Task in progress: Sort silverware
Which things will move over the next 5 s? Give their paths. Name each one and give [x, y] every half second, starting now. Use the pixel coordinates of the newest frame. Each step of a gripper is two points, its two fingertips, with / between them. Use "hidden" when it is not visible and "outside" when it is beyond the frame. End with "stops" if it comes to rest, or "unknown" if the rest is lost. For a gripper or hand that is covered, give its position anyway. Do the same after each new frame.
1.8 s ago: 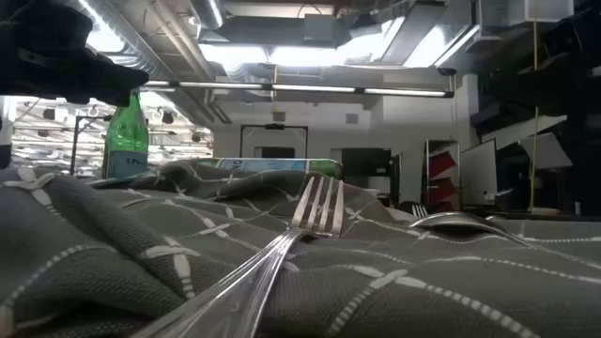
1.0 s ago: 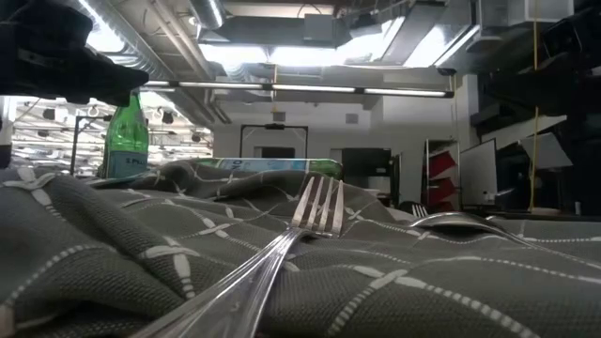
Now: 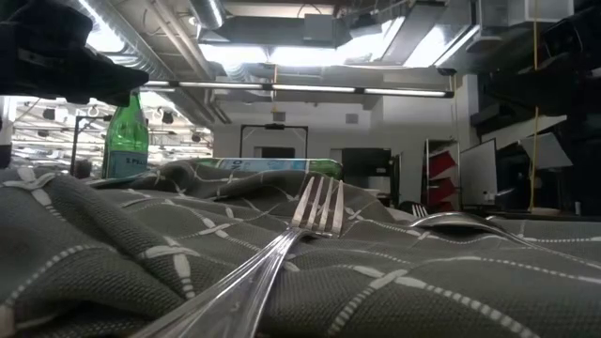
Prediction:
robot's right gripper: [484, 93]/[481, 94] [494, 45]/[490, 48] [469, 50]/[468, 54] [469, 57]/[469, 68] [469, 38]/[473, 50] [451, 45]/[459, 53] [449, 135]/[461, 138] [470, 183]/[484, 183] [482, 210]/[496, 209] [487, 225]/[502, 222] [493, 227]/[495, 227]

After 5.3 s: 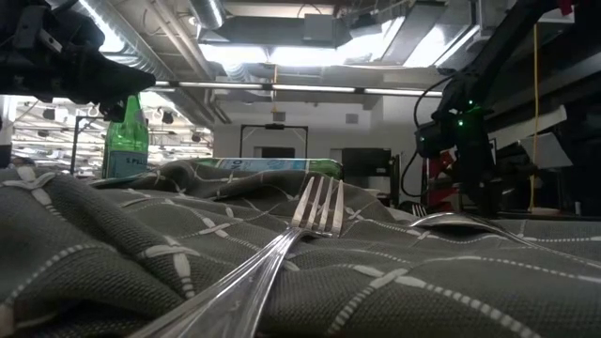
silver spoon: hidden hidden hidden hidden [425, 173] [380, 149] [323, 129] [299, 149] [293, 167] hidden hidden
robot's left gripper: [153, 83]/[153, 83] [153, 83]/[153, 83] [153, 83]/[153, 83] [153, 83]/[153, 83] [153, 83]/[153, 83] [153, 83]/[153, 83] [153, 83]/[153, 83] [153, 83]/[153, 83] [158, 73]/[158, 73] [147, 61]/[147, 61] [77, 98]/[77, 98]
robot's right gripper: [492, 228]/[493, 228] [489, 225]/[490, 225] [490, 224]/[491, 224] [483, 212]/[483, 212] [445, 187]/[446, 187] [369, 146]/[369, 146] [321, 121]/[321, 121] [305, 163]/[305, 163] [305, 182]/[305, 181] [306, 183]/[308, 181] [292, 158]/[294, 158]

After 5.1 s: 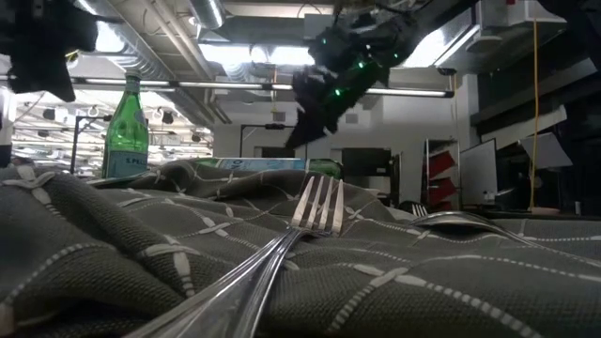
robot's left gripper: [73, 102]/[73, 102] [79, 126]/[79, 126] [74, 146]/[74, 146] [63, 162]/[66, 162] [72, 172]/[84, 174] [74, 172]/[90, 173] [60, 175]/[77, 177] [64, 192]/[82, 194] [53, 217]/[72, 218] [57, 220]/[58, 221] [67, 208]/[68, 208]
robot's right gripper: [284, 144]/[287, 145] [272, 92]/[274, 95] [286, 83]/[287, 86] [307, 71]/[308, 75] [329, 81]/[329, 82] [335, 80]/[335, 81] [341, 74]/[341, 75] stops

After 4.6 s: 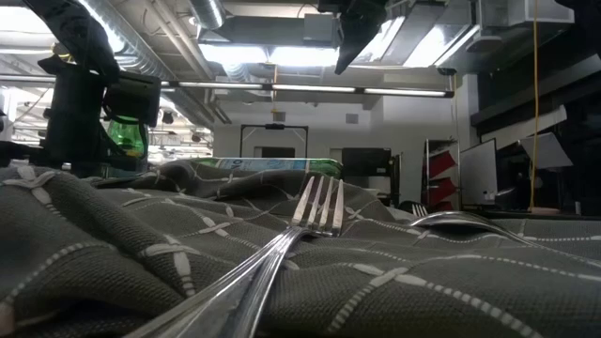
silver spoon: hidden hidden hidden hidden [101, 174] [101, 174] [100, 176] [120, 168] [178, 142] [235, 116] [284, 134]
robot's left gripper: [56, 220]/[59, 221] [73, 202]/[74, 202] [88, 179]/[89, 179] [89, 178]/[90, 178] [93, 179]/[93, 179] [91, 179]/[92, 178] [90, 182]/[91, 181] [105, 179]/[106, 179] [157, 151]/[157, 151] [243, 106]/[243, 105] [287, 140]/[287, 140]

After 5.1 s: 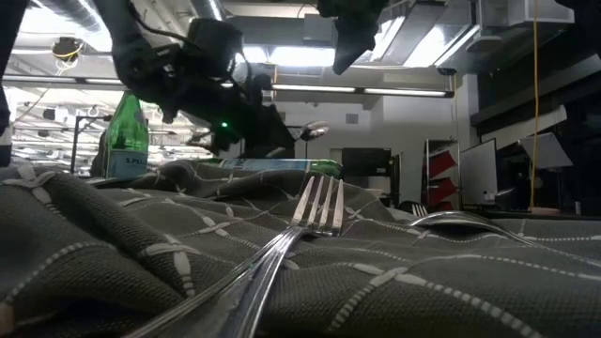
silver spoon: [294, 140] [294, 152] [292, 159] [288, 162] hidden hidden hidden hidden hidden hidden hidden
robot's left gripper: [293, 143]/[293, 143] [303, 155]/[303, 155] [288, 166]/[288, 165] [285, 168]/[285, 168] [284, 171]/[284, 164] [302, 141]/[301, 133] [336, 91]/[336, 79] [309, 78]/[310, 73] [216, 46]/[217, 42] [181, 43]/[181, 40] [178, 50]/[179, 46]
robot's right gripper: [336, 72]/[338, 74] [336, 72]/[338, 74] [336, 72]/[338, 74] [335, 70]/[337, 73] [334, 68]/[336, 72] [335, 68]/[336, 72] [344, 109]/[347, 112] [347, 120]/[351, 123] [307, 151]/[313, 153] [323, 182]/[330, 183] [320, 196]/[327, 197]

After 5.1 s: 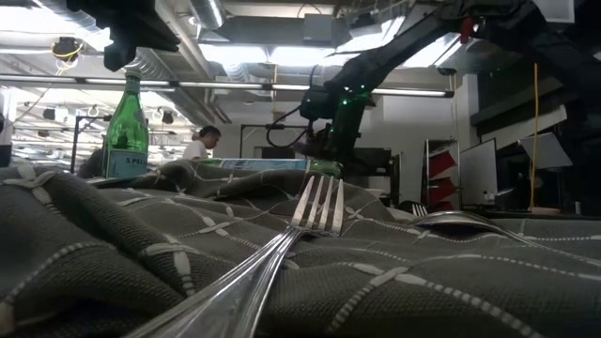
robot's left gripper: [178, 50]/[179, 46] [178, 50]/[178, 47] [177, 50]/[178, 47] [178, 50]/[178, 47] [178, 50]/[178, 47] [177, 50]/[178, 46] [174, 40]/[174, 37] [149, 10]/[147, 4] [99, 37]/[94, 31] [62, 133]/[54, 130] [62, 159]/[52, 157]
robot's right gripper: [322, 196]/[328, 197] [321, 201]/[327, 202] [318, 211]/[319, 211] [310, 193]/[311, 193] [274, 171]/[274, 171] [271, 174]/[273, 174] [272, 175]/[274, 175] [266, 162]/[270, 163] [244, 112]/[247, 120] [227, 68]/[228, 79] [231, 29]/[232, 41]

